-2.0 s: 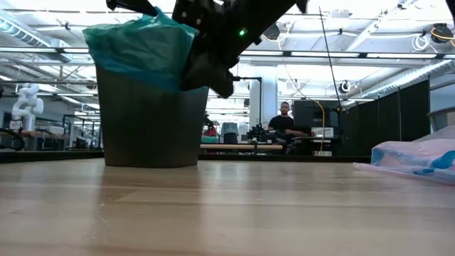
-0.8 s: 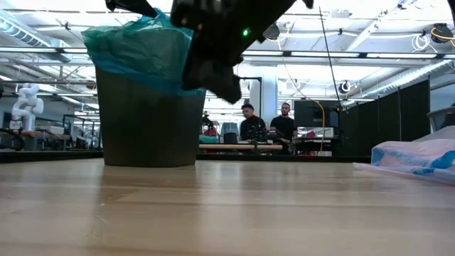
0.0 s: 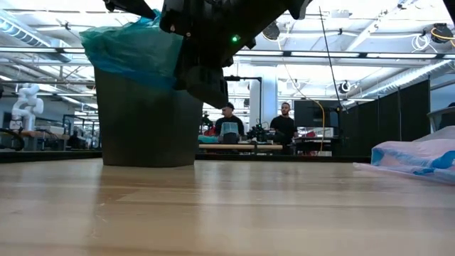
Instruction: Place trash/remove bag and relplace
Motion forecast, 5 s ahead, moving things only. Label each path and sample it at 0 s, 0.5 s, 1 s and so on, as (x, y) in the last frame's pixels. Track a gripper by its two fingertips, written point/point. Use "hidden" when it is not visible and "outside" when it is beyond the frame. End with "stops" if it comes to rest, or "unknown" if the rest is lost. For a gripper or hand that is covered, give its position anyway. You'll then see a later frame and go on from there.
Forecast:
robot's right gripper: (179, 96)/(180, 85) (178, 101)/(179, 94) (176, 89)/(176, 89) (178, 97)/(179, 90) (179, 99)/(180, 95) (169, 79)/(169, 79) (180, 42)/(180, 42) (186, 27)/(188, 23) (183, 20)/(184, 21) (180, 59)/(184, 50) (188, 29)/(188, 28)

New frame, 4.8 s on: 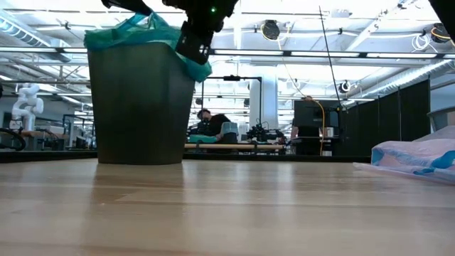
green plastic trash bag: (146, 70) (153, 63) (155, 63) (149, 56) (148, 53) (148, 55) (148, 56) (148, 57) stops
robot's left gripper: (149, 14)/(149, 14) (149, 11)/(149, 11) outside outside outside outside outside outside outside outside outside
robot's right gripper: (190, 52)/(191, 49) outside (210, 20)/(210, 20) (197, 2)/(199, 4) outside outside outside outside (117, 16)/(118, 17) (124, 38)/(124, 38) (123, 37)/(125, 38)

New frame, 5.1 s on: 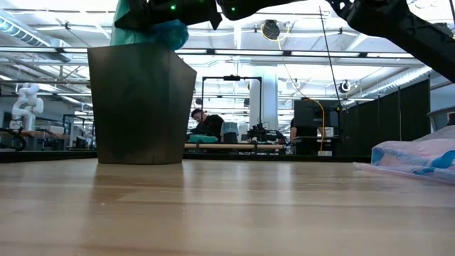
green plastic trash bag: (145, 59) (143, 60) (143, 63) (144, 65) (144, 67) (145, 69) (145, 70) (148, 75) (151, 80) stops
robot's left gripper: outside outside outside outside outside outside outside outside (110, 1)/outside (118, 41)/(119, 46) (130, 11)/(130, 11)
robot's right gripper: (121, 36)/(127, 39) (119, 38)/(130, 44) (120, 39)/(131, 45) (128, 28)/(138, 34) (141, 27)/(150, 31) (162, 9)/(169, 15) (119, 2)/(129, 0) (135, 25)/(141, 24) (153, 24)/(156, 23) outside (214, 28)/(214, 28)

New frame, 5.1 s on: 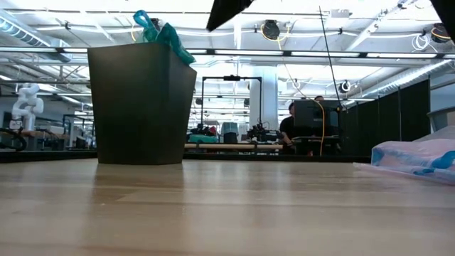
green plastic trash bag: (151, 80) (151, 80) (151, 80) (151, 81) (151, 73) (152, 72) (151, 69) (150, 67) (149, 66) (150, 64) (152, 62)
robot's left gripper: (133, 1)/(133, 1) outside outside outside (151, 8)/(151, 8) (152, 8)/(154, 9) (158, 10)/(161, 12) outside outside outside outside
robot's right gripper: (210, 38)/(210, 38) (203, 32)/(203, 32) (181, 46)/(191, 40) (167, 49)/(168, 48) (175, 10)/(175, 10) (172, 10)/(172, 10) (166, 10)/(166, 10) (182, 15)/(186, 14) (166, 27)/(172, 24) (169, 20)/(169, 20) outside

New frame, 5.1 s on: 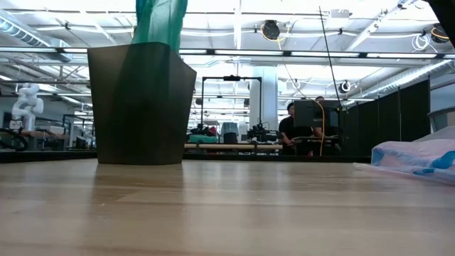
robot's right gripper: outside (196, 8)/(195, 8) (181, 22)/(181, 15) (226, 15)/(225, 10) (259, 88)/(258, 86) (231, 36)/(231, 36) (192, 6)/(197, 2) (180, 11)/(185, 7) (181, 5)/(182, 5) (189, 2)/(189, 2) outside

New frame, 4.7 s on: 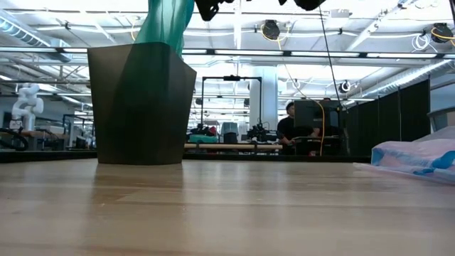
green plastic trash bag: (156, 60) (154, 59) (151, 58) (150, 59) (146, 61) (144, 62) (142, 63) (144, 62) (145, 62) stops
robot's left gripper: outside outside outside outside (169, 6)/(169, 6) (158, 13)/(158, 13) (159, 13)/(159, 13) (162, 9)/(162, 9) (165, 6)/(165, 6) (167, 3)/(167, 3) (168, 1)/(168, 1)

